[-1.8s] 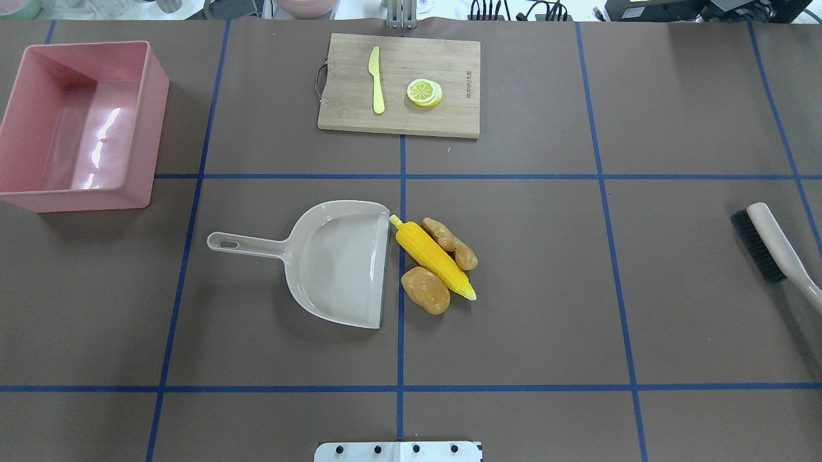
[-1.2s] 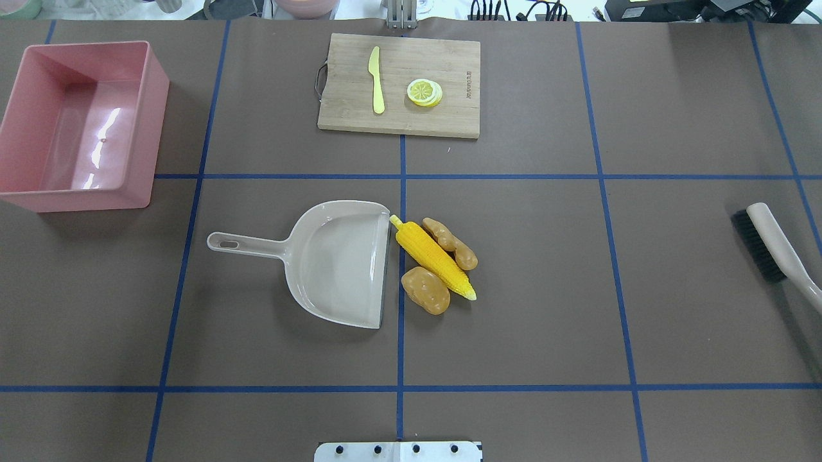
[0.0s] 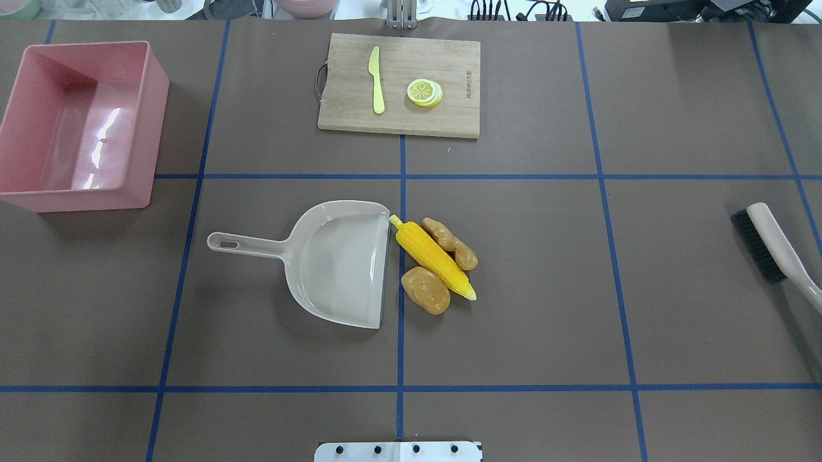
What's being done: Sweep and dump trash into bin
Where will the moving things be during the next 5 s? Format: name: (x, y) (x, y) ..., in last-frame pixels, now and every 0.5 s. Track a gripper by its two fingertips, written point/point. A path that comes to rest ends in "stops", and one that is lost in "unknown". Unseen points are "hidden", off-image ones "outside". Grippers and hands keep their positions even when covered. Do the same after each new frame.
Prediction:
robot's left gripper: outside outside (53, 137)/(86, 165) (112, 132)/(139, 165) (190, 151)/(210, 191) (264, 181)/(270, 231) (286, 182)/(276, 238) (275, 187)/(262, 241) (275, 190)/(271, 242) (276, 206)/(275, 255) (274, 228)/(273, 275)
robot's right gripper: outside outside outside outside outside outside outside (813, 233)/outside outside outside outside

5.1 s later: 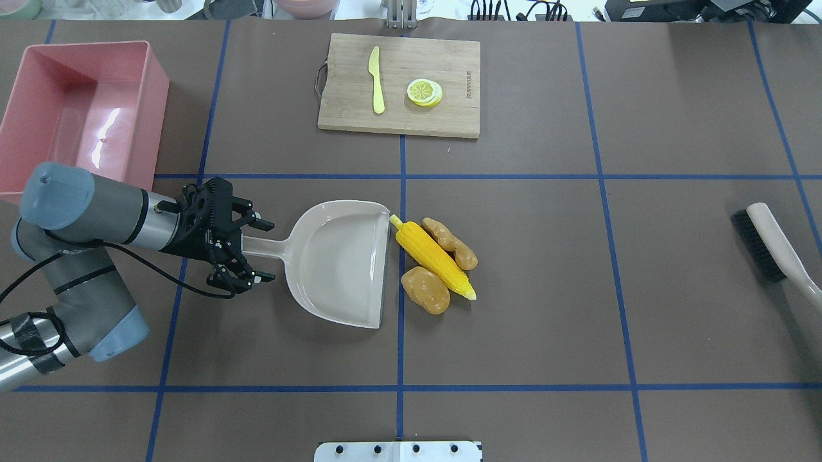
white brush with black bristles: (780, 254) (780, 254) (780, 254) (760, 250) (737, 245) (708, 242) (618, 260) (540, 277) (512, 290) (484, 303) (460, 310)
yellow corn cob: (433, 257) (433, 257) (433, 257) (433, 257) (433, 257) (433, 257) (433, 257) (432, 257) (428, 258) (424, 260) (415, 260)
tan ginger root: (451, 244) (451, 244) (451, 244) (451, 244) (451, 244) (451, 244) (451, 244) (450, 243) (445, 240) (441, 237) (434, 233)
brown potato: (425, 290) (425, 290) (425, 290) (425, 290) (425, 290) (425, 290) (425, 290) (424, 291) (421, 293) (417, 296) (411, 301)
robot's left gripper: (274, 230)/(273, 277) (278, 242)/(276, 288) (282, 245)/(281, 291) (286, 247)/(285, 293) (285, 247)/(285, 293) (282, 244)/(284, 289) stops
robot's right gripper: outside outside outside outside (818, 331)/outside (746, 324)/(759, 320) (622, 340)/(637, 339) (545, 361)/(561, 360) (509, 380)/(525, 379) (479, 386)/(496, 386) (455, 381)/(472, 383)

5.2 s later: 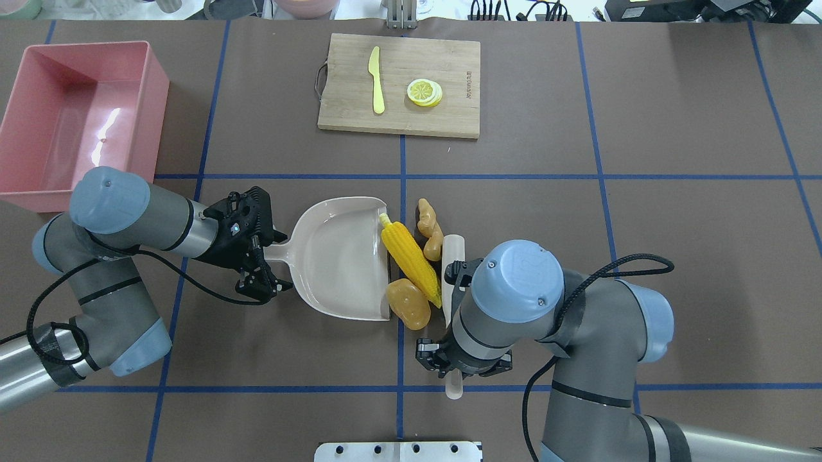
white brush with black bristles: (453, 309) (435, 306) (447, 300) (459, 305) (459, 340) (455, 363) (442, 362) (416, 341) (385, 300) (381, 262) (418, 251)
brown potato: (408, 304) (403, 309) (403, 308) (405, 307) (405, 307) (405, 307) (405, 307) (395, 305) (381, 302) hidden (390, 298)
robot's right gripper: (443, 378)/(459, 381) (421, 374)/(437, 376) (432, 358)/(448, 361) (452, 377)/(470, 381) (449, 430)/(468, 434) (447, 447)/(467, 449) (431, 446)/(450, 448) (395, 410)/(414, 413) (367, 373)/(385, 376) (341, 329)/(360, 334) (380, 318)/(399, 325)

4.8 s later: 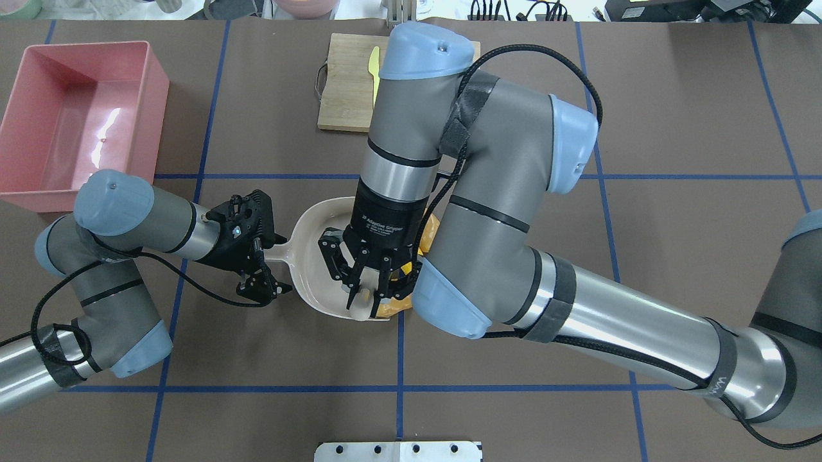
white brush with black bristles: (383, 239) (463, 267) (467, 317) (436, 351) (383, 336) (414, 287) (475, 230) (479, 225) (440, 232) (396, 240) (359, 249)
yellow corn cob: (407, 252) (407, 252) (407, 251) (403, 249) (396, 234) (396, 232) (396, 232) (396, 232) (377, 229) (356, 226) (342, 232)
tan ginger root: (424, 222) (424, 222) (424, 222) (429, 219) (439, 219) hidden (441, 219) (441, 219) hidden hidden hidden
brown potato: (390, 298) (390, 298) (390, 298) (379, 299) (344, 296) stops
robot's right gripper: (352, 313)/(371, 319) (438, 340)/(457, 345) (460, 397)/(478, 398) (427, 429)/(445, 429) (366, 409)/(385, 409) (390, 366)/(408, 368) (468, 301)/(485, 302) (481, 288)/(497, 288) (427, 292)/(442, 294) (378, 305)/(394, 307) (348, 309)/(364, 313)

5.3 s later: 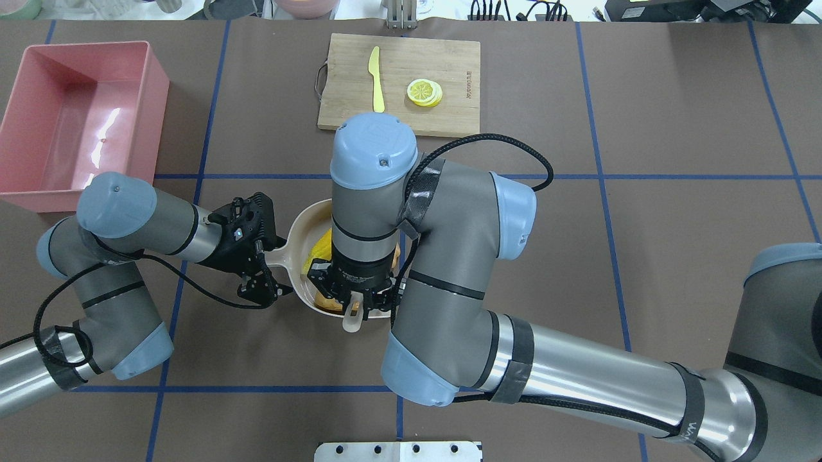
white brush with black bristles: (356, 253) (399, 246) (389, 266) (374, 290) (369, 287) (402, 260) (506, 209) (594, 190) (670, 203) (766, 236) (785, 250)
tan ginger root: (381, 241) (384, 241) hidden hidden hidden hidden (357, 258) (358, 257) (359, 256) (360, 255) (361, 244)
robot's left gripper: (286, 247)/(290, 291) (287, 247)/(290, 291) (287, 247)/(290, 292) (287, 248)/(290, 292) (287, 248)/(290, 292) (287, 249)/(290, 292) (290, 254)/(293, 286) (292, 260)/(294, 280) (292, 261)/(293, 278) stops
robot's right gripper: (349, 314)/(366, 318) (394, 308)/(411, 310) (401, 330)/(417, 329) (371, 352)/(387, 351) (352, 360)/(369, 358) (398, 336)/(416, 333) (513, 275)/(530, 272) (630, 261)/(646, 261) (729, 286)/(745, 287) (797, 318)/(812, 319) (821, 336)/outside

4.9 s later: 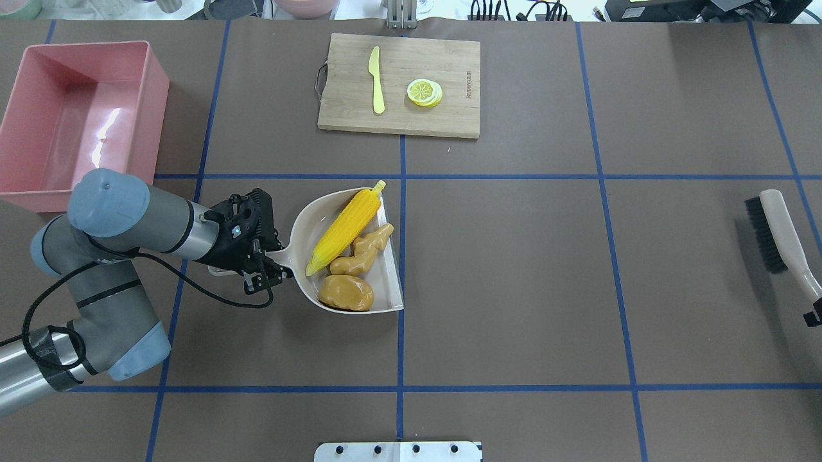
white dustpan: (333, 254) (323, 202) (295, 153) (265, 104) (235, 58) (203, 30) (155, 53) (108, 75) (78, 86) (79, 77) (80, 74)
yellow corn cob: (345, 227) (333, 177) (294, 131) (252, 86) (213, 43) (187, 13) hidden hidden hidden (87, 118) (87, 118)
tan ginger root: (362, 253) (353, 201) (319, 145) (283, 89) (248, 36) (222, 4) hidden hidden hidden hidden hidden
brown potato: (345, 293) (338, 244) (319, 184) (297, 122) (274, 63) (241, 23) (189, 66) (136, 108) (107, 126) (120, 97) (123, 89)
robot's left gripper: (294, 258)/(295, 274) (284, 217)/(287, 234) (258, 173)/(267, 187) (242, 147)/(257, 154) (221, 106)/(237, 111) (193, 75)/(209, 76) (115, 93)/(127, 86) (92, 118)/(96, 101) (94, 108)/(89, 85) (96, 103)/(91, 80) (95, 98)/(100, 85)
robot's right gripper: (820, 334)/outside outside outside outside (818, 339)/outside outside outside outside outside outside outside

